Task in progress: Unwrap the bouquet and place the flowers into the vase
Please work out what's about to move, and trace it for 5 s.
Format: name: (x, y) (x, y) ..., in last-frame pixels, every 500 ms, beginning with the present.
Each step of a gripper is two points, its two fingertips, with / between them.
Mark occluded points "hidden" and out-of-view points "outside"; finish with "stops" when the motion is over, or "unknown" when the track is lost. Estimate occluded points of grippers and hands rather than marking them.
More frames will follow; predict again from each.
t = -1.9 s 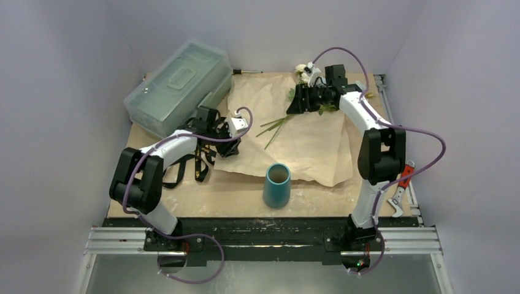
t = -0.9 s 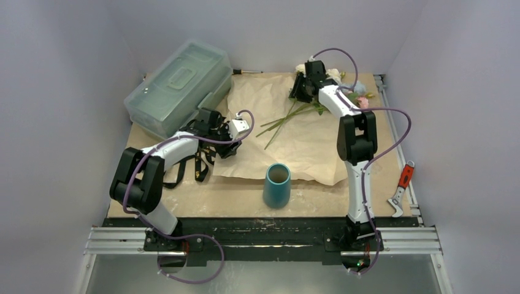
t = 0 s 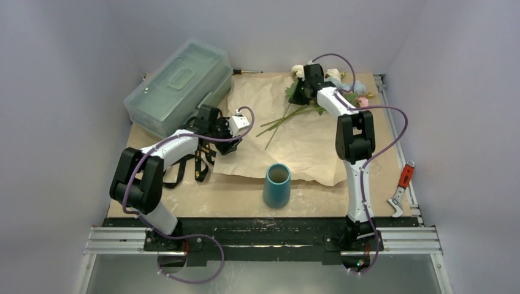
cream rose stem: (289, 100) (291, 78) (297, 57) (305, 55) (300, 60) (293, 69) (281, 85) (267, 103) (260, 118) (256, 125) (255, 127)
robot's left gripper: (232, 140)/(236, 149) (231, 138)/(237, 149) (227, 132)/(237, 143) (226, 128)/(238, 140) (225, 129)/(237, 140) (225, 131)/(236, 143) (223, 134)/(235, 147) (223, 136)/(234, 148) (222, 135)/(234, 148) stops
robot's right gripper: (290, 100)/(291, 101) (288, 81)/(289, 81) (294, 62)/(294, 62) (301, 62)/(302, 62) (300, 82)/(301, 81) (293, 102)/(294, 101) (287, 111)/(287, 110) (278, 138)/(279, 137) (274, 152)/(274, 151) (277, 162)/(279, 153) (279, 163)/(289, 139)

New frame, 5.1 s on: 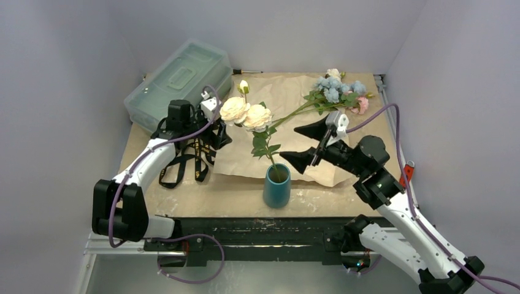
blue flower stem: (321, 99) (321, 99) (321, 99) (321, 99) (321, 99) (320, 96) (318, 87) (320, 72) (324, 55) (330, 46) (332, 52)
robot's left gripper: (219, 129)/(232, 140) (217, 118)/(231, 127) (216, 116)/(230, 124) (214, 115)/(229, 123) (215, 114)/(229, 123) (212, 115)/(227, 123) (212, 115)/(227, 123) (212, 113)/(227, 121) (212, 115)/(227, 122) (211, 119)/(227, 126) (211, 120)/(226, 127)
robot's right gripper: (280, 152)/(293, 130) (306, 89)/(325, 92) (307, 96)/(316, 102) (304, 99)/(311, 104) (309, 100)/(315, 104) (310, 104)/(312, 105) (312, 97)/(312, 97) (313, 95)/(313, 95) (318, 76)/(318, 76) (326, 68)/(326, 68) (325, 82)/(325, 82)

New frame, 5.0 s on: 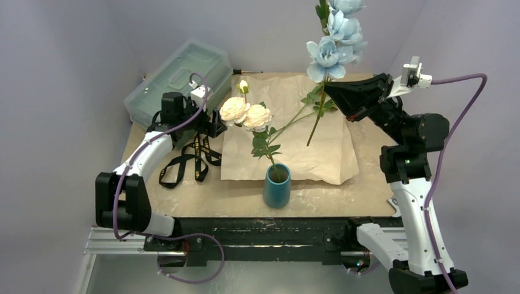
blue flower stem: (332, 53) (293, 71) (261, 89) (252, 115) (252, 132) (253, 138) (254, 143) stops
robot's right gripper: (325, 84)/(325, 84) (294, 110)/(294, 110) (273, 130)/(273, 130) (271, 149)/(271, 149) (273, 162)/(274, 158) (279, 172)/(281, 162) (299, 141)/(306, 132) (313, 100)/(321, 103) (320, 107)/(330, 118) (322, 101)/(331, 112) (324, 99)/(332, 109)

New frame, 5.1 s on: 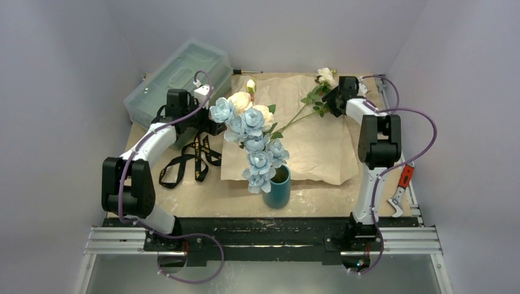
blue flower stem: (254, 145) (254, 145) (254, 145) (254, 145) (254, 145) (254, 145) (254, 145) (254, 145) (254, 146) (251, 148) (247, 153)
pink rose stem: (327, 107) (334, 97) (340, 88) (355, 70) (360, 59) (355, 61) (344, 65) (327, 69) (310, 91) (299, 113) (299, 127)
robot's right gripper: (324, 101)/(331, 109) (327, 108)/(328, 108) (334, 93)/(334, 93) (351, 70)/(351, 70) (352, 62)/(352, 62) (339, 77)/(339, 77) (334, 78)/(334, 78) (311, 81)/(311, 81) (296, 107)/(296, 107) (287, 130)/(288, 130) (286, 151)/(288, 143)

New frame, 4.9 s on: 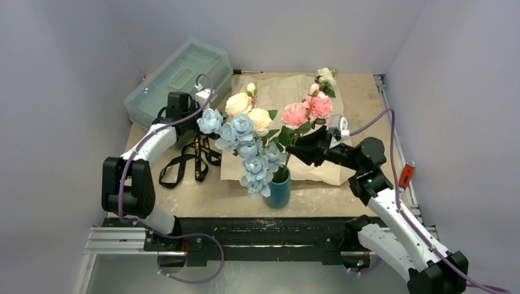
blue flower stem: (248, 152) (241, 160) stops
cream rose stem: (309, 100) (309, 100) (309, 100) (309, 100) (309, 100) (309, 100) (309, 100) (310, 97) (322, 76) (349, 63) (356, 69)
robot's right gripper: (286, 148)/(288, 142) (289, 162)/(295, 143) (299, 148)/(312, 132) (329, 96)/(339, 104) (326, 87)/(335, 96) (308, 93)/(317, 100) (310, 94)/(317, 99) (313, 98)/(313, 98) (327, 65)/(327, 65) (351, 61)/(351, 61) (359, 77)/(359, 77)

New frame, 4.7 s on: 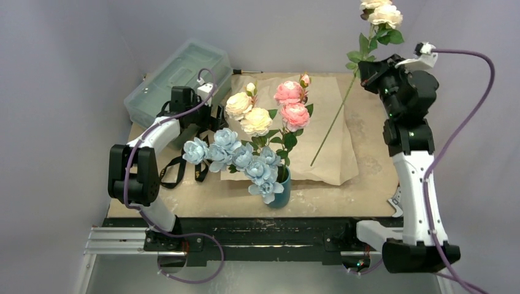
cream rose stem: (361, 60) (351, 78) (359, 72) (351, 69) (316, 71) (285, 89) (292, 113) (275, 126) (273, 130) stops
robot's left gripper: (212, 119)/(228, 126) (212, 123)/(228, 129) (215, 122)/(231, 129) (215, 123)/(231, 131) (214, 123)/(230, 131) (212, 124)/(229, 133) (212, 125)/(228, 134) (212, 125)/(228, 134) (211, 124)/(228, 133) (212, 114)/(229, 123) (208, 92)/(225, 100)
robot's right gripper: (362, 62)/(362, 62) (350, 93)/(350, 93) (355, 87)/(355, 87) (347, 84)/(347, 84) (316, 87)/(316, 87) (289, 111)/(289, 111) (294, 131)/(294, 131) (282, 141)/(282, 141) (282, 157)/(284, 148) (287, 163)/(295, 143) (294, 140)/(308, 120)

